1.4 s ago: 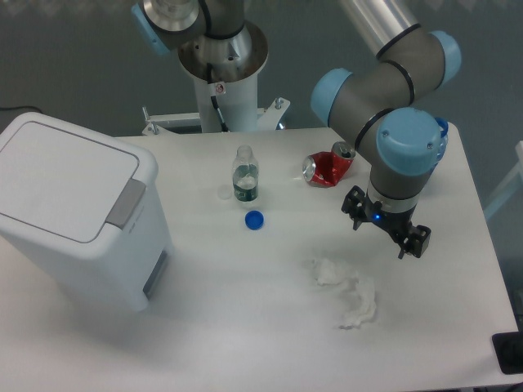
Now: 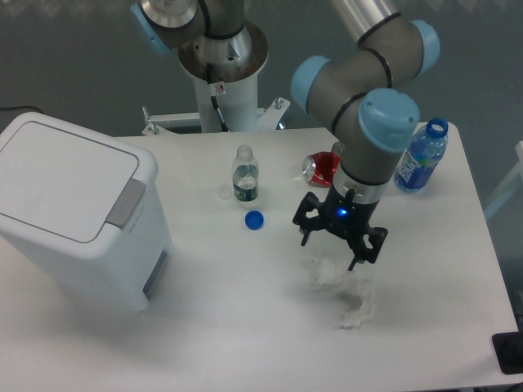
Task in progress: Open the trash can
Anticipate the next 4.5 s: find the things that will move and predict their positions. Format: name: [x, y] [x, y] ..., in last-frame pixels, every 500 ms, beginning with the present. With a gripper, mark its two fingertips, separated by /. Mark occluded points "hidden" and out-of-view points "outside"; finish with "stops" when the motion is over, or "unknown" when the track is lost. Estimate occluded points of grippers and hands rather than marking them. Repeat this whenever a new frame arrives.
white trash can lid: [64, 180] [64, 180] [63, 180] [62, 179] [60, 179] [47, 167] [19, 140] [10, 131] stops
gripper: [351, 265]/[307, 241] [284, 256]/[266, 246] [208, 237]/[206, 237] [144, 214]/[142, 213] [128, 210]/[127, 209] [127, 208]/[125, 207] [145, 215]/[112, 195] [215, 233]/[156, 204] [304, 257]/[250, 240] [351, 260]/[305, 240]

